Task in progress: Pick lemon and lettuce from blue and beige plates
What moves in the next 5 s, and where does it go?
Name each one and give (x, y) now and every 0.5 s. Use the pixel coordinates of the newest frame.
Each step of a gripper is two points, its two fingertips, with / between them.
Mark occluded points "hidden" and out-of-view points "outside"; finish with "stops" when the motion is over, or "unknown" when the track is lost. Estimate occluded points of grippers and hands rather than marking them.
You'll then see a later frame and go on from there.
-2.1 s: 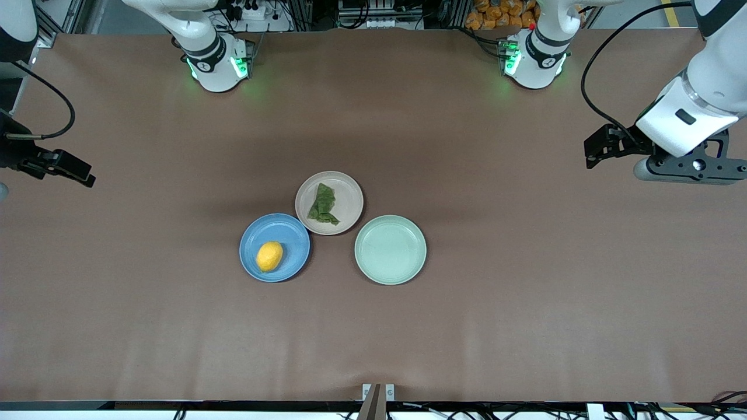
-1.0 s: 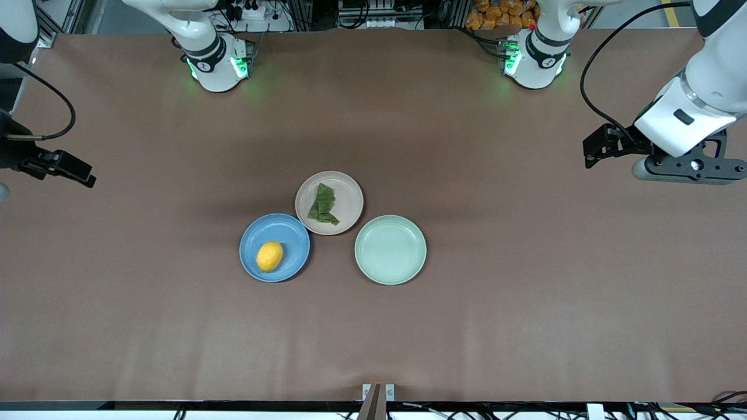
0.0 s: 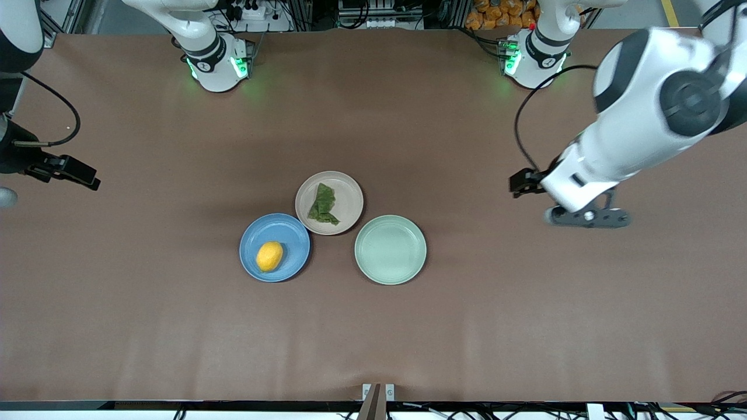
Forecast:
robot's left gripper: (518, 194)/(561, 196) (463, 210)/(501, 209) (435, 219)/(471, 214) (401, 231)/(433, 220) (373, 235)/(403, 222) (343, 234)/(370, 220) (325, 214)/(353, 204) (314, 216)/(342, 209) (308, 206)/(337, 203) (302, 196)/(332, 197) (314, 197)/(342, 199)
robot's right gripper: (52, 179)/(96, 186) (69, 188)/(111, 195) (88, 193)/(130, 198) (136, 205)/(174, 212) (173, 214)/(209, 223) (204, 225)/(237, 236) (224, 238)/(255, 248) (235, 244)/(265, 254) (246, 247)/(275, 256) (251, 250)/(280, 258) (253, 252)/(281, 260)

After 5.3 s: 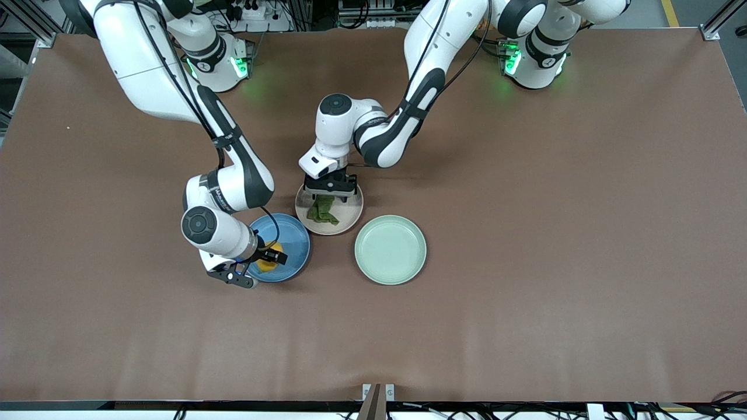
yellow lemon: (270, 257) (269, 257) (266, 258) (251, 257) (208, 254) (176, 252) (160, 250) (162, 250) (164, 249) stops
green lettuce leaf: (323, 205) (323, 205) (323, 206) (321, 213) (334, 216) (362, 233) (397, 247) (437, 255) (469, 257) (501, 259) (526, 259)
robot's left gripper: (313, 197)/(342, 199) (310, 193)/(339, 195) (312, 194)/(336, 196) (321, 198)/(323, 198) (335, 198)/(335, 198) (353, 205)/(354, 205) (392, 228)/(394, 228) (431, 234)/(432, 234) (465, 231)/(466, 230) (494, 234)/(495, 234) (529, 243)/(530, 242)
robot's right gripper: (255, 252)/(281, 260) (260, 254)/(278, 259) (258, 255)/(276, 261) (244, 255)/(264, 261) (200, 253)/(221, 256) (166, 253)/(187, 254) (151, 251)/(172, 251) (155, 251)/(174, 250) (159, 251)/(178, 250) (153, 251)/(182, 248) (146, 247)/(176, 245)

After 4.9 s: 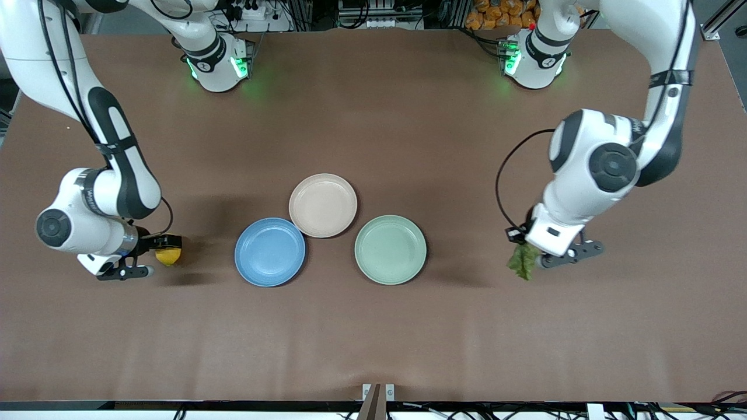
robot's left gripper: (520, 241)/(520, 241) (542, 243)/(543, 242) (550, 242)/(567, 237) (548, 242)/(580, 232) (548, 216)/(578, 207) (558, 192)/(587, 182) (572, 196)/(605, 189) (580, 200)/(620, 196) (602, 183)/(646, 180) (617, 153)/(666, 152) (621, 146)/(672, 151)
robot's right gripper: (149, 248)/(179, 245) (137, 246)/(168, 244) (120, 239)/(154, 239) (101, 223)/(138, 223) (82, 209)/(121, 209) (70, 201)/(111, 200) (64, 200)/(107, 198) (69, 183)/(112, 181) (63, 173)/(107, 170) (53, 163)/(99, 160) (47, 156)/(94, 154)

